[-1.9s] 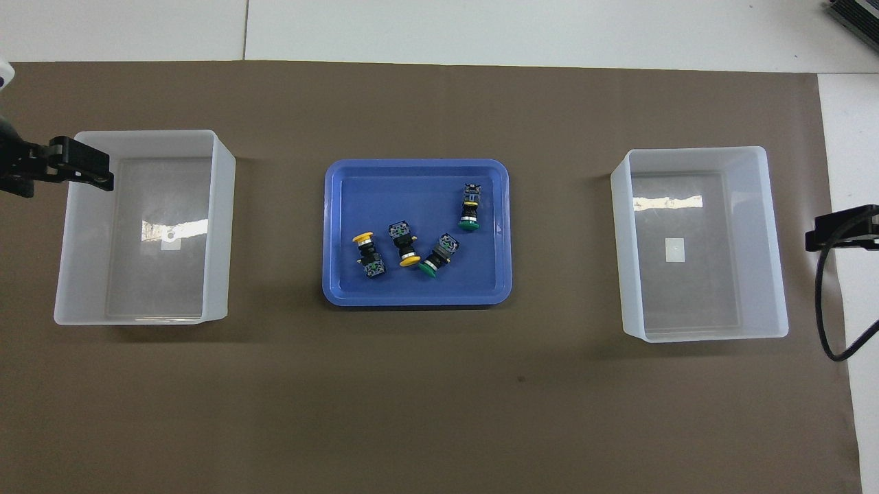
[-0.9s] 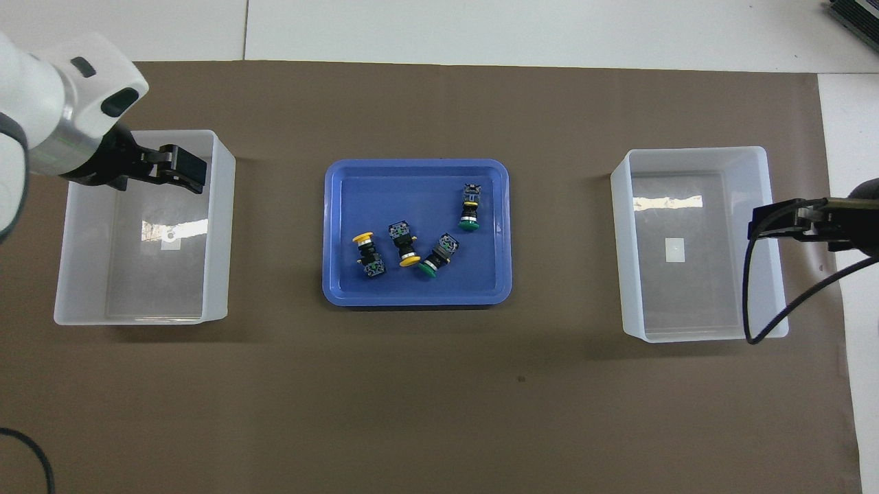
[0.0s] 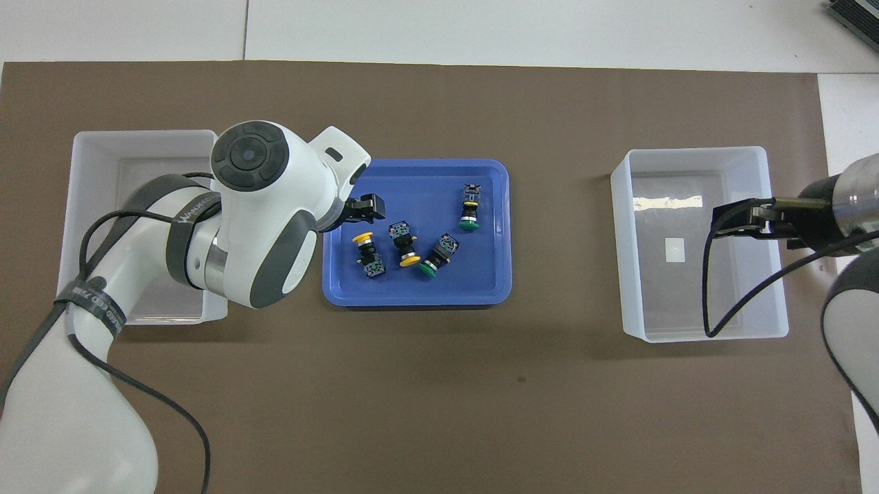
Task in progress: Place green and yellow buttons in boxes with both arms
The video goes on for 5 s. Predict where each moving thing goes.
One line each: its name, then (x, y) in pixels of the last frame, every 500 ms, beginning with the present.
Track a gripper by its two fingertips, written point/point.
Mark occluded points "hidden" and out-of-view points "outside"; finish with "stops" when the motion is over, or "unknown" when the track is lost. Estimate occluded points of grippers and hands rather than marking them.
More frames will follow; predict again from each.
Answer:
yellow push button: (368, 255) (368, 255) (368, 255) (367, 255) (365, 251) (292, 209) (182, 178) (123, 186) (163, 206) (185, 217) (188, 218)
green push button: (470, 207) (470, 207) (470, 207) (470, 207) (470, 207) (470, 207) (470, 207) (468, 207) (470, 201) (514, 182) (655, 187)
robot's left gripper: (368, 214)/(317, 220) (380, 240)/(334, 244) (385, 248)/(341, 252) (378, 251)/(355, 254) (377, 248)/(356, 250) (338, 199)/(315, 204) (182, 166)/(156, 169) (133, 175)/(108, 176) (178, 208)/(157, 209) (199, 215)/(178, 215) (198, 216)/(177, 215)
robot's right gripper: (787, 239)/(716, 229) (718, 220)/(655, 213) (651, 213)/(595, 207) (602, 210)/(549, 201) (548, 191)/(498, 179) (496, 187)/(457, 179) (484, 198)/(448, 191) (478, 205)/(448, 200) (471, 203)/(455, 200) (519, 178)/(501, 173) (657, 185)/(637, 178)

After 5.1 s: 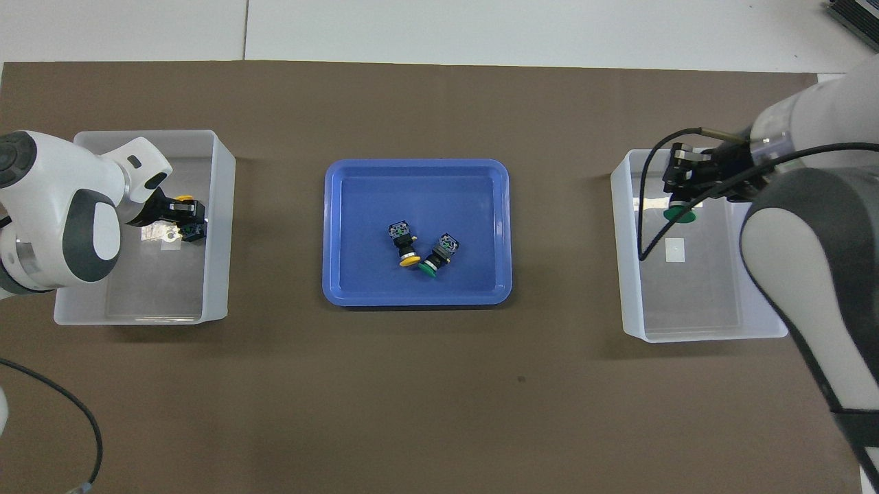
yellow push button: (404, 244) (404, 244) (404, 244) (404, 244) (404, 244) (404, 244) (404, 244) (404, 244) hidden (407, 243) (381, 208)
green push button: (681, 191) (728, 226) (696, 248) (687, 255) stops
robot's left gripper: (198, 216)/(174, 215) (195, 211)/(155, 209) (160, 181)/(113, 178) (240, 177)/(191, 177) (311, 184)/(265, 190) (371, 201)/(329, 212) (403, 228)/(364, 240) (417, 243)/(380, 254) (419, 251)/(386, 261) (410, 251)/(394, 256) (397, 222)/(381, 228)
robot's right gripper: (688, 191)/(667, 185) (738, 225)/(719, 222) (702, 246)/(686, 246) (692, 252)/(676, 253) (719, 239)/(673, 240) (758, 230)/(704, 231) (807, 237)/(740, 235) outside/(800, 241) (876, 244)/(795, 240) stops

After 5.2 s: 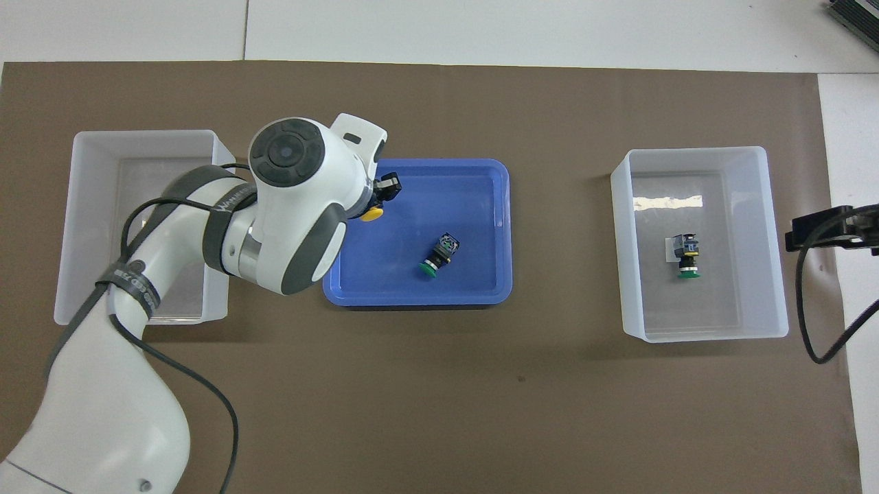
yellow push button: (372, 196) (208, 157) (135, 176) (129, 197) (142, 207) stops
green push button: (439, 254) (439, 254) (439, 254) (439, 254) (439, 254) (439, 254) hidden (441, 246) (492, 226) (616, 203) (698, 229)
robot's left gripper: (377, 199)/(360, 206) (209, 155)/(189, 160) (114, 183)/(95, 184) (146, 211)/(129, 212) (151, 213)/(134, 214) (153, 210)/(132, 211) (137, 194)/(111, 195) (137, 182)/(107, 184) (99, 190)/(63, 191) (99, 217)/(42, 216) (136, 249)/(71, 247)
robot's right gripper: (873, 245)/(793, 241) (818, 231)/(740, 231) (612, 215)/(550, 208) (503, 232)/(453, 210) (459, 254)/(414, 235) (457, 256)/(414, 237) (455, 264)/(415, 247) (445, 257)/(426, 249) (498, 230)/(478, 219) (640, 201)/(617, 194) (716, 229)/(694, 227)

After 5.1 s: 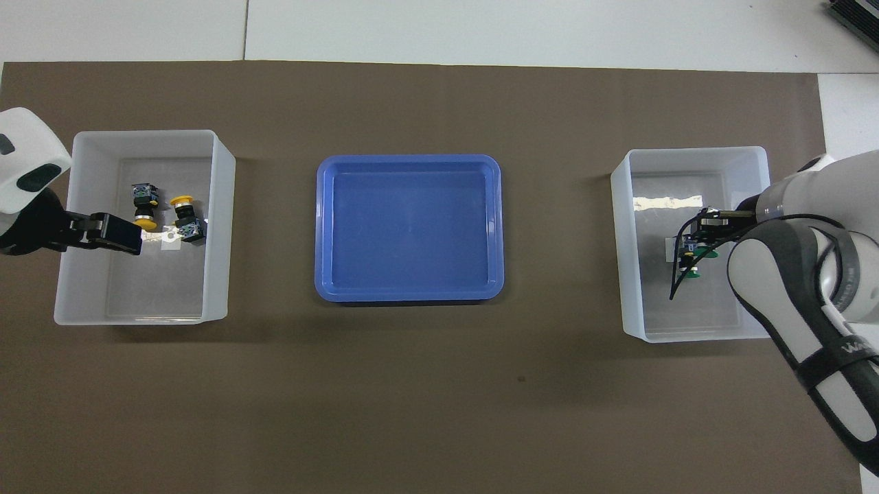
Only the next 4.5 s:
green push button: (710, 233) (687, 245) (660, 248) stops
robot's left gripper: (133, 246)/(66, 244) (114, 226)/(37, 224) (112, 225)/(34, 223) stops
robot's right gripper: (714, 235)/(693, 233) (695, 249)/(673, 247) (739, 224)/(687, 219) (829, 216)/(764, 211) outside/(849, 235) outside outside/(865, 253) outside/(839, 252) outside/(828, 258) outside/(829, 259)

